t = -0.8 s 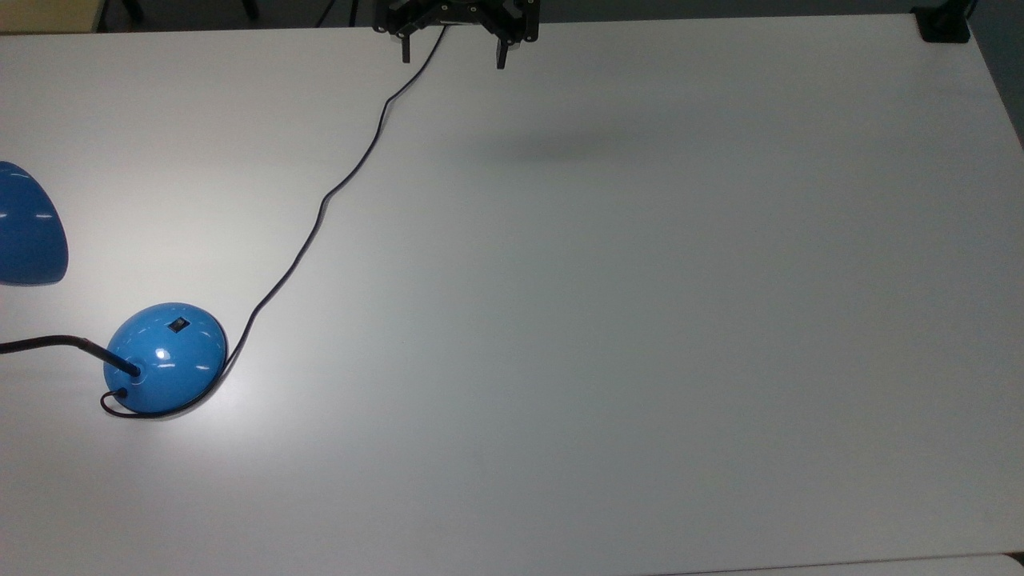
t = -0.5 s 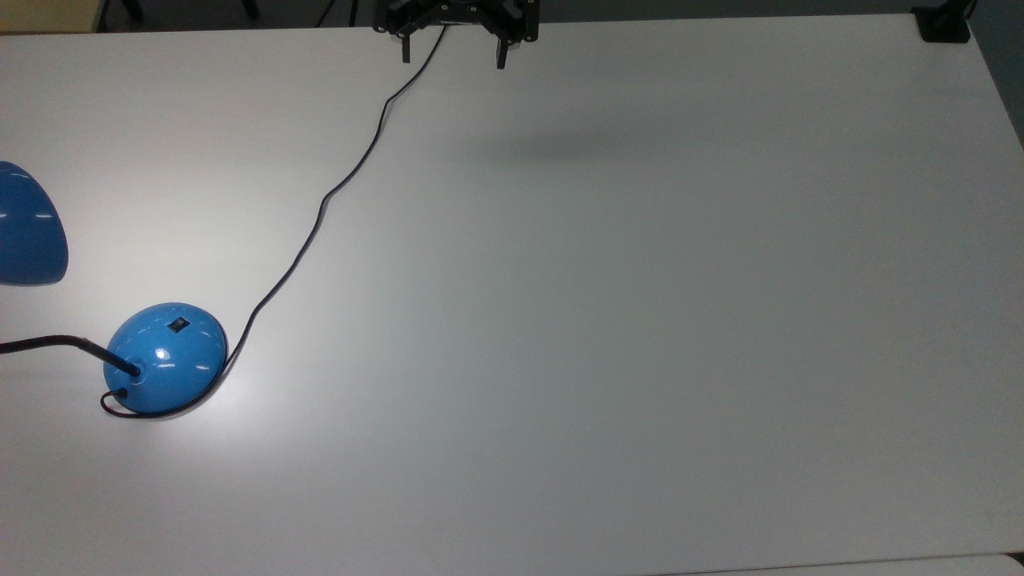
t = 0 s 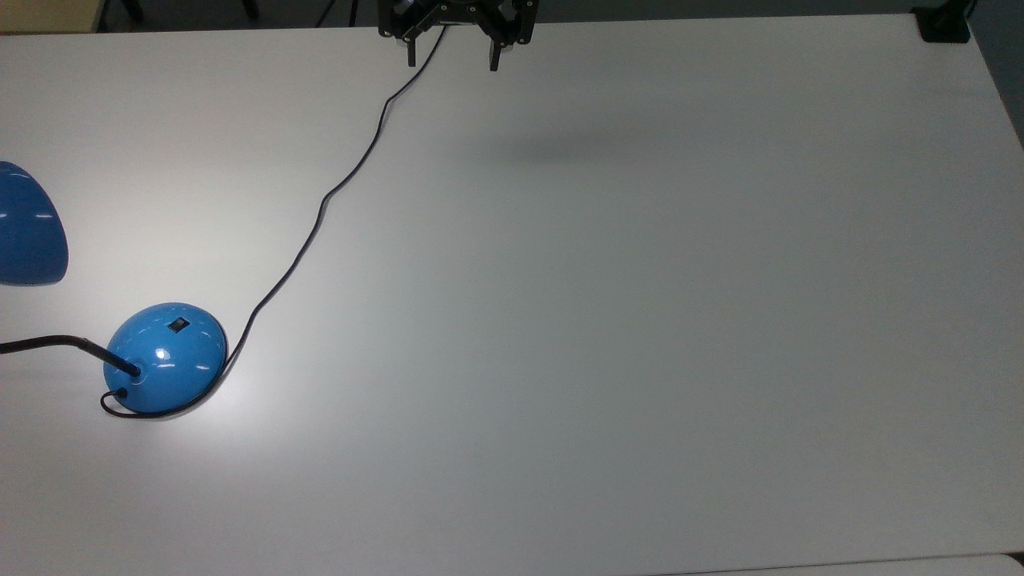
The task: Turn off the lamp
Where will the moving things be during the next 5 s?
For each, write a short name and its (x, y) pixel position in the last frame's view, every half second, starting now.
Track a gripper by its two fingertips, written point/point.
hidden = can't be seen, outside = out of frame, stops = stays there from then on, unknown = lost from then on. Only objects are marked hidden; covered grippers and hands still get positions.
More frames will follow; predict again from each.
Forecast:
gripper: (414, 57)/(489, 60) (450, 64)/(453, 65) (419, 69)/(420, 69) (290, 139)/(291, 139) (202, 224)/(203, 224) (196, 264)/(197, 264) (186, 289)/(186, 289) (182, 302)/(183, 302) (180, 308)/(180, 308) (176, 314)/(177, 314) (178, 317)/(178, 318)

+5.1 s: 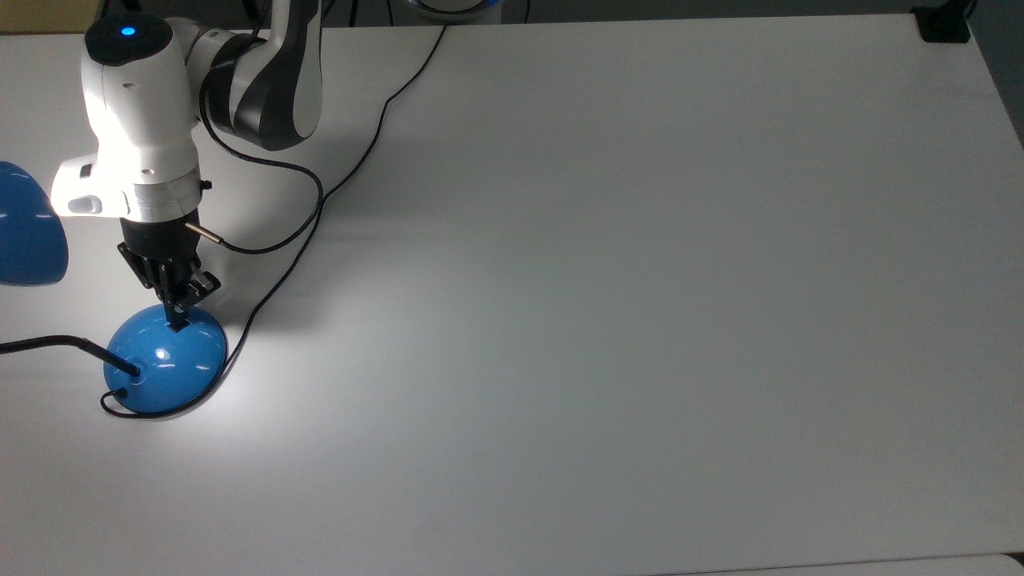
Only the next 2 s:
gripper: (178, 317)/(178, 318) (181, 316)/(182, 317) (219, 297)/(220, 298) (348, 233)/(348, 233) (460, 100)/(478, 102)

